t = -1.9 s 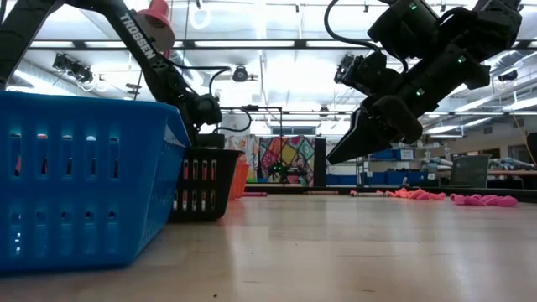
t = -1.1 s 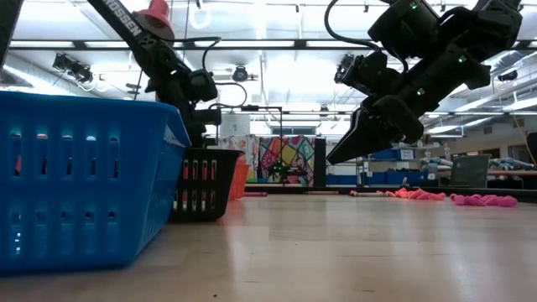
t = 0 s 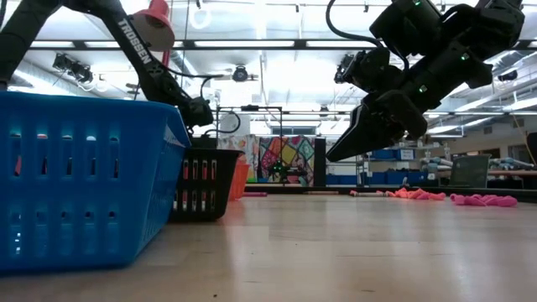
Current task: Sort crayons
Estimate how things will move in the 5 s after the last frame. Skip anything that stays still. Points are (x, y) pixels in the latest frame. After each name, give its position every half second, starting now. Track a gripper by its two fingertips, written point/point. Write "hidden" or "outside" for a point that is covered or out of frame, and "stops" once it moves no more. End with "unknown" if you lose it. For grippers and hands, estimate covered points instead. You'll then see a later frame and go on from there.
brown crayon: hidden hidden hidden hidden hidden hidden (219, 143) (228, 116) (256, 84) (270, 75) (280, 72)
robot's left gripper: (197, 192)/(198, 195) (192, 187)/(194, 189) (197, 191)/(199, 192) (192, 198)/(194, 199) (193, 194)/(193, 194) (199, 169)/(199, 169) (221, 145)/(220, 144) (221, 119)/(220, 117) (260, 86)/(259, 85) (280, 66)/(280, 64) (294, 53)/(294, 52)
robot's right gripper: (329, 159)/(328, 158) (329, 159)/(328, 158) (327, 156)/(325, 155) (326, 155)/(325, 154) (326, 155)/(325, 154) (325, 154)/(324, 153) (307, 125)/(308, 127) (302, 110)/(301, 113) (291, 78)/(292, 86) (287, 47)/(287, 56) (286, 40)/(287, 44)

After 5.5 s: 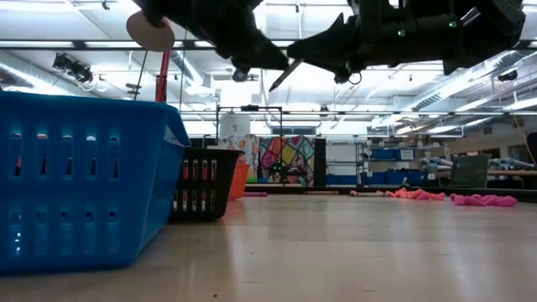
brown crayon: (289, 70) (259, 77) (203, 87) hidden hidden hidden hidden hidden hidden hidden hidden
robot's left gripper: (288, 65)/(286, 60) (238, 57)/(233, 51) (195, 67)/(186, 64) (153, 84)/(142, 83) (156, 82)/(147, 82) (182, 72)/(175, 73) (197, 85)/(193, 89) (207, 116)/(205, 122) (198, 122)/(195, 128) (196, 111)/(194, 115) (194, 114)/(192, 119)
robot's right gripper: (287, 52)/(287, 53) (269, 53)/(269, 56) (200, 57)/(200, 60) (135, 84)/(136, 86) (149, 125)/(152, 128) (214, 105)/(215, 105) (272, 146)/(274, 142) (277, 169)/(279, 168) (266, 179)/(269, 179) (318, 191)/(319, 191) (358, 187)/(358, 186)

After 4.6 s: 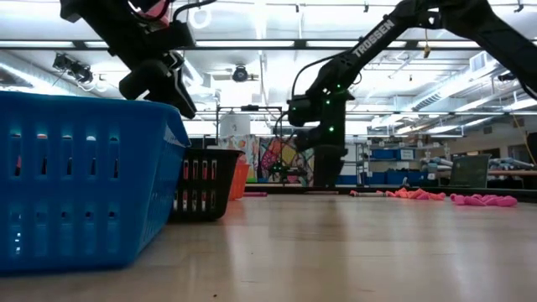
dark gray crayon: (369, 195) (369, 195) (369, 195) (352, 175) (335, 155) (285, 117) (235, 78) (218, 57) (205, 57) (187, 67) (170, 78)
robot's left gripper: (196, 112)/(194, 116) (195, 114)/(193, 119) (195, 114)/(193, 118) (195, 114)/(193, 118) (195, 114)/(193, 118) (220, 110)/(219, 109) (227, 102)/(228, 99) (232, 92)/(232, 88) (236, 80)/(236, 78) (232, 90)/(232, 89) (179, 110)/(177, 105)
robot's right gripper: (329, 190)/(329, 189) (366, 190)/(366, 188) (373, 198)/(372, 197) (373, 199)/(373, 199) (360, 172)/(360, 172) (281, 117)/(281, 117) (228, 68)/(228, 69) (217, 57)/(217, 58) (216, 56)/(217, 57) (234, 61)/(234, 66) (285, 111)/(284, 114)

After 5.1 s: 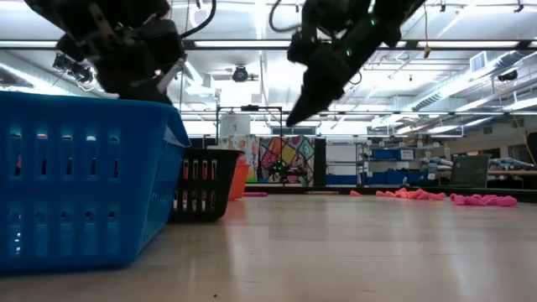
dark gray crayon: (166, 80) (170, 99) (173, 110) hidden hidden hidden hidden hidden hidden hidden hidden
robot's left gripper: (165, 111)/(163, 106) (147, 130)/(145, 126) (128, 178)/(126, 176) (123, 180)/(114, 173) (207, 135)/(202, 137) (218, 144)/(216, 147) (212, 158)/(213, 159) (200, 180)/(201, 181) (201, 184)/(202, 185) (197, 194)/(198, 194) (197, 194)/(197, 194)
robot's right gripper: (287, 121)/(288, 124) (290, 137)/(290, 139) (291, 137)/(290, 138) (289, 135)/(288, 137) (297, 145)/(297, 145) (309, 165)/(308, 164) (309, 162)/(307, 161) (304, 158)/(303, 157) stops

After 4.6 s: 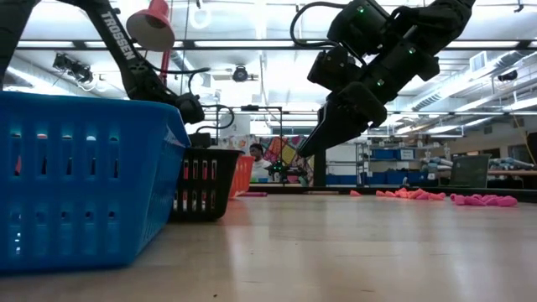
robot's left gripper: (197, 194)/(198, 195) (197, 194)/(197, 194) (199, 189)/(200, 189) (205, 176)/(205, 176) (223, 121)/(223, 120) (189, 100)/(187, 97) (144, 139)/(142, 136) (191, 127)/(184, 119) (229, 133)/(231, 133) (205, 174)/(207, 174) (201, 192)/(202, 193)
robot's right gripper: (302, 154)/(300, 154) (302, 155)/(300, 154) (302, 155)/(300, 154) (302, 155)/(300, 154) (313, 166)/(312, 163) (315, 163)/(314, 160) (311, 142)/(311, 141) stops

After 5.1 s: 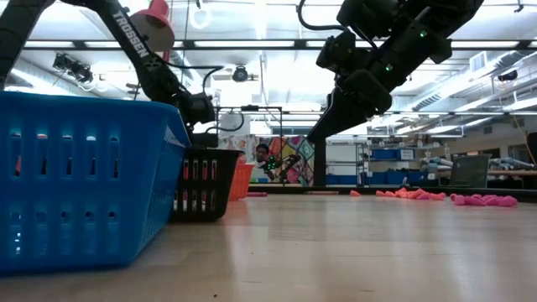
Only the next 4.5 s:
robot's left gripper: (199, 192)/(200, 193) (189, 193)/(191, 193) (188, 199)/(189, 199) (186, 191)/(187, 191) (199, 156)/(199, 156) (193, 127)/(193, 125) (168, 139)/(167, 137) (162, 163)/(160, 161) (206, 138)/(205, 137) (213, 154)/(216, 154)

